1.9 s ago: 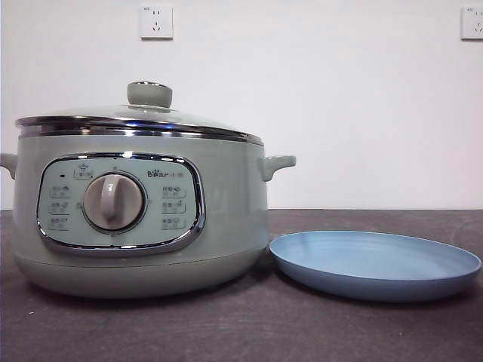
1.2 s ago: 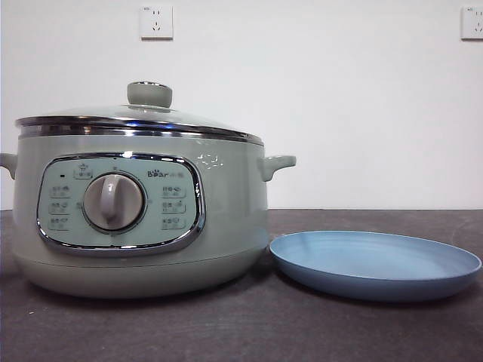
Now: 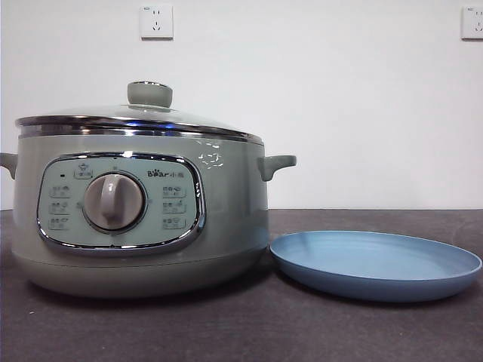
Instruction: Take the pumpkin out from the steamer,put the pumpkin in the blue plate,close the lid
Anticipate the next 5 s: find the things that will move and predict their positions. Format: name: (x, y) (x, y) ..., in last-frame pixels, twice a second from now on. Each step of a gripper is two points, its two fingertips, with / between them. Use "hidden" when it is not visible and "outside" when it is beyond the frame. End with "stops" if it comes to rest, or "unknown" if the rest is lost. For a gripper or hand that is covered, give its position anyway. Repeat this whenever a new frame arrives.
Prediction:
glass steamer lid with knob: (140, 119) (140, 119) (140, 119) (140, 119) (140, 119) (129, 75) (79, 2) hidden hidden hidden hidden
left gripper: outside (99, 34)/(128, 0) (136, 78)/(183, 55) (137, 103)/(185, 88) (141, 105)/(172, 99) (128, 54)/(156, 52) outside outside outside outside outside
right gripper: outside outside outside outside outside outside (394, 0)/(425, 25) (253, 4)/(299, 60) (146, 67)/(213, 101) (121, 174)/(188, 182) (161, 138)/(213, 133)

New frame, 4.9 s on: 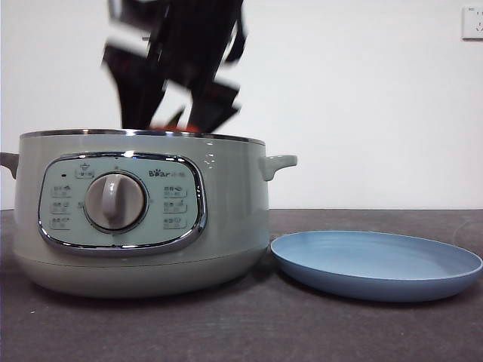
glass steamer lid with knob: hidden (68, 0) (68, 0) (68, 0) (79, 3) (128, 87) (136, 111) (139, 113) (140, 116) (145, 120) (146, 121)
small orange pumpkin: (168, 151) (391, 42) (383, 157) (377, 246) stops
left gripper: outside outside outside outside outside (131, 65)/(165, 67) (138, 96)/(170, 95) (140, 98)/(173, 97) (141, 99)/(174, 98) (145, 104)/(176, 102) (135, 104)/(178, 98)
right gripper: (134, 151)/(184, 148) (353, 52)/(413, 36) (344, 165)/(408, 152) (337, 252)/(404, 241) (343, 164)/(413, 167) (376, 81)/(447, 93) (379, 83)/(450, 94) (381, 84)/(452, 95) (381, 84)/(452, 95) (382, 84)/(453, 95) (387, 78)/(454, 90)

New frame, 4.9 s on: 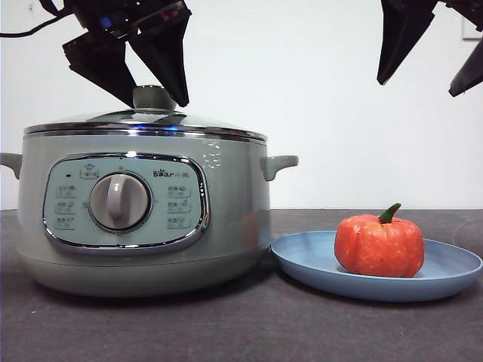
left gripper: (141, 111)/(185, 106) (94, 55)/(132, 47) (45, 27)/(76, 13) (0, 87)/(19, 62) outside outside outside outside outside outside outside
right gripper: (381, 84)/(452, 95) (426, 38)/(469, 51) (465, 5)/(481, 21) (478, 23)/(481, 41) (478, 23)/(481, 42) (479, 26)/(481, 44) (480, 28)/(481, 47) (480, 30)/(481, 49) (480, 30)/(481, 49) outside outside

